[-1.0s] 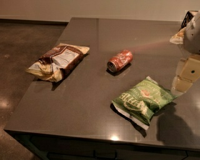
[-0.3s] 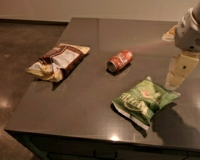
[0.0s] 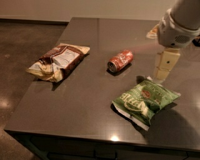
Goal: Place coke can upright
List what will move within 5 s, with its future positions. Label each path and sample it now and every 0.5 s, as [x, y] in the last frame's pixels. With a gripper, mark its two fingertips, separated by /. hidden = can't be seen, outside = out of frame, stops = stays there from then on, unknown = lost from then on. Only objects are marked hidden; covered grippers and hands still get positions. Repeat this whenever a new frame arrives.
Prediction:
red coke can: [120, 61] [120, 61] [120, 61] [120, 61] [120, 61] [119, 58] [115, 54] [111, 48] [108, 46] [105, 50] [103, 52]
robot gripper: [147, 36]/[157, 82] [126, 37]/[144, 77] [110, 42]/[134, 75] [101, 47]/[128, 74] [100, 52]/[126, 73] [105, 54]/[122, 68] [105, 50]/[116, 62] [102, 42]/[109, 55] [99, 39]/[102, 51] [96, 43]/[98, 53] [96, 44]/[95, 53]

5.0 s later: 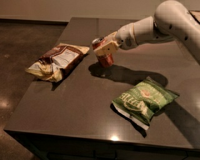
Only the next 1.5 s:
robot gripper: [96, 44]/[95, 53] [98, 42]/[96, 50] [102, 41]/[99, 48] [101, 40]/[99, 48]

